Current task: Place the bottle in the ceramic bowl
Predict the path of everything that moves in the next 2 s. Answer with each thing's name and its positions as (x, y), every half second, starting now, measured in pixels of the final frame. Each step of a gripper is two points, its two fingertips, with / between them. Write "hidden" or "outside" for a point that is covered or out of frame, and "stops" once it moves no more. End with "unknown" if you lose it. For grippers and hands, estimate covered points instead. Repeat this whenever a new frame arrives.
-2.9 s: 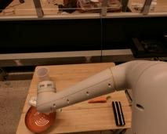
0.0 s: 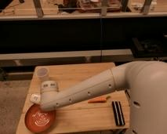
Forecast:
white labeled plastic bottle: (45, 101) (43, 105) (41, 109) (38, 113) (37, 114)
robot's right gripper: (48, 106)/(51, 95) (47, 104)/(48, 99) (44, 108)/(45, 103) (43, 115)/(43, 101) (42, 120)/(40, 101)

